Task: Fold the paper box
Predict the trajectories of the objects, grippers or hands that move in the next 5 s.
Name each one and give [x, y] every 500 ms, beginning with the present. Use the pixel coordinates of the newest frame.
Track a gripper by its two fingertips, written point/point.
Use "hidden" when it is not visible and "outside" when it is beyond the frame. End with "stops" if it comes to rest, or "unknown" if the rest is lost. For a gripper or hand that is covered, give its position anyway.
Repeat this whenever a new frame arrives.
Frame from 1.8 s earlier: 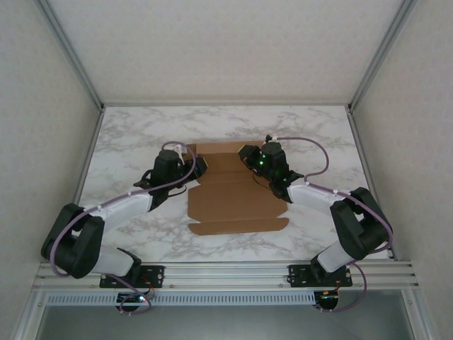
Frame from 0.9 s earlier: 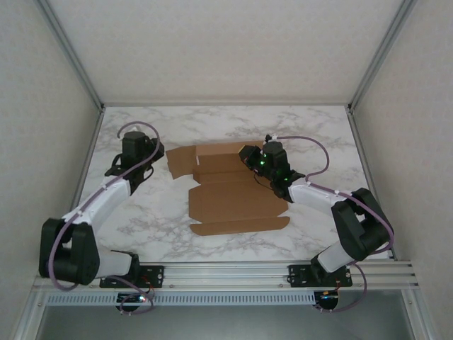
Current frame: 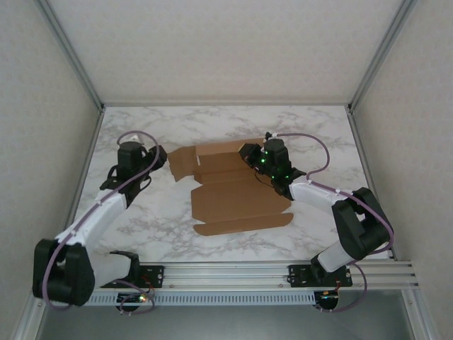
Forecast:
brown cardboard box: [236, 185] [235, 186] [235, 187] [236, 187] [238, 186] [241, 185] [243, 183] stops
robot's left gripper: [150, 156]/[160, 150] [166, 167]/[176, 163] [169, 159]/[177, 157] [172, 160]/[173, 160] [177, 160]/[178, 160] [180, 155]/[185, 154] [171, 147]/[187, 149] [143, 143]/[156, 141] [158, 167]/[169, 165] [170, 172]/[181, 171] [177, 174]/[188, 174]

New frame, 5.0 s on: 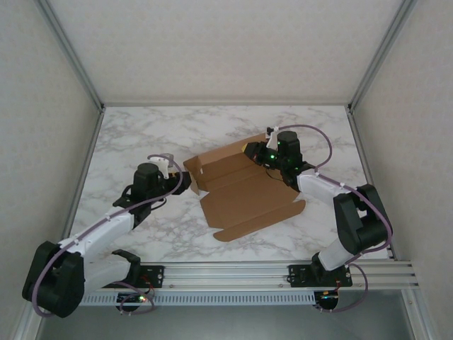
robot's left gripper: [177, 174]/[188, 174] [188, 174]/[198, 177] [197, 175]/[206, 181] [205, 180]/[212, 187] [207, 176]/[214, 184] [164, 151]/[177, 155] [161, 166]/[171, 164] [182, 173]/[191, 174] [190, 179]/[199, 182] [198, 177]/[207, 181] [202, 172]/[212, 176]

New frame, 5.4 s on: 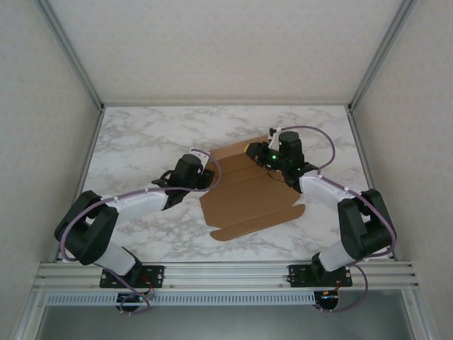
brown cardboard box: [250, 186] [241, 188] [235, 187] [239, 180] [239, 191] [239, 195] [239, 200] [239, 202] [237, 201] stops
robot's left gripper: [199, 167]/[210, 171] [200, 162]/[202, 162] [200, 156]/[202, 156] [199, 154]/[201, 154] [208, 154]/[210, 154] [216, 160]/[218, 161] [216, 160]/[218, 161] [211, 163]/[216, 165] [215, 162]/[215, 162] [213, 160]/[217, 161] [206, 155]/[215, 156]
robot's right gripper: [245, 150]/[246, 150] [244, 157]/[245, 158] [241, 163]/[243, 165] [242, 166]/[246, 170] [253, 140]/[262, 146] [242, 156]/[256, 157] [236, 161]/[251, 159] [235, 161]/[250, 159] [234, 161]/[249, 159] [233, 159]/[249, 158] [239, 156]/[252, 154]

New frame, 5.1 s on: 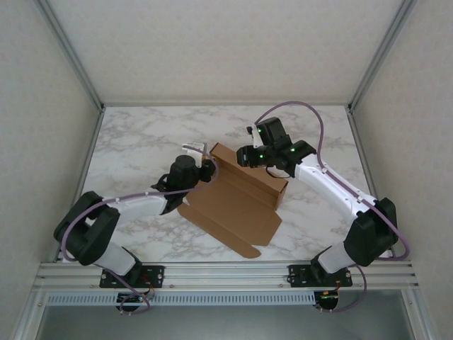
brown cardboard box: [236, 199] [236, 198] [236, 198] [236, 197] [239, 193] [243, 188] [243, 187] [250, 186] [257, 184] [252, 185] [245, 184]
robot's left gripper: [205, 156]/[212, 157] [186, 150]/[192, 150] [178, 141]/[187, 139] [164, 136]/[173, 134] [133, 138]/[143, 133] [127, 139]/[138, 133] [129, 140]/[140, 135] stops
robot's right gripper: [239, 157]/[249, 156] [228, 165]/[236, 164] [231, 160]/[240, 159] [244, 158]/[253, 158] [261, 154]/[270, 156] [253, 169]/[269, 169] [240, 159]/[255, 155] [260, 167]/[270, 169] [266, 180]/[279, 188] [272, 192]/[284, 197] [265, 198]/[269, 203]

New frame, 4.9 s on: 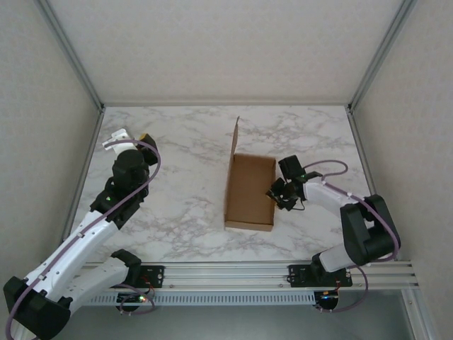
brown cardboard box: [248, 186] [231, 176] [231, 176] [231, 168] [231, 160] [231, 160] [232, 162] [232, 162] [232, 162] [232, 162] [228, 159]
robot's left gripper: [132, 140]/[143, 135] [130, 141]/[140, 136] [129, 142]/[143, 134] [124, 143]/[142, 133] [129, 144]/[147, 135] [130, 146]/[149, 136] [139, 143]/[164, 140] [153, 154]/[175, 157] [161, 145]/[180, 148] [171, 140]/[188, 145] [175, 140]/[190, 145]
robot's right gripper: [269, 197]/[274, 202] [265, 177]/[278, 190] [255, 158]/[272, 155] [257, 160]/[268, 157] [268, 177]/[275, 178] [267, 180]/[278, 185] [264, 157]/[282, 158] [282, 138]/[299, 136] [279, 140]/[293, 134] [272, 137]/[282, 128] [268, 138]/[273, 133]

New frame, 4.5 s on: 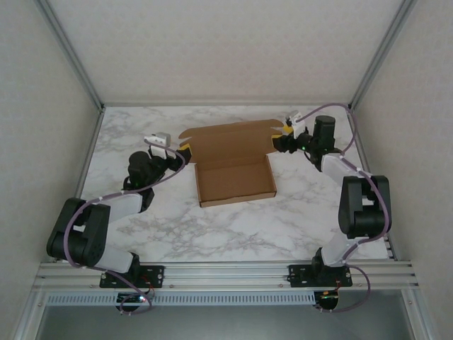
brown cardboard box: [232, 162] [228, 159] [225, 157] [220, 154] [231, 151] [222, 155] [219, 157] [220, 158] [221, 157] [224, 156] [227, 154]
robot's left gripper: [171, 140]/[188, 145] [175, 140]/[190, 145] [176, 139]/[191, 144] [178, 139]/[193, 144] [166, 132]/[184, 138] [169, 129]/[182, 139] [180, 136]/[186, 143] [174, 139]/[179, 147] [181, 140]/[181, 140] [193, 137]/[193, 138] [192, 133]/[192, 133]
robot's right gripper: [272, 137]/[283, 129] [268, 138]/[273, 133] [261, 134]/[261, 134] [253, 132]/[253, 132] [268, 132]/[268, 132] [259, 139]/[259, 139] [257, 139]/[258, 139] [259, 139]/[259, 139] [261, 138]/[261, 138] [269, 133]/[270, 133] [265, 133]/[265, 133]

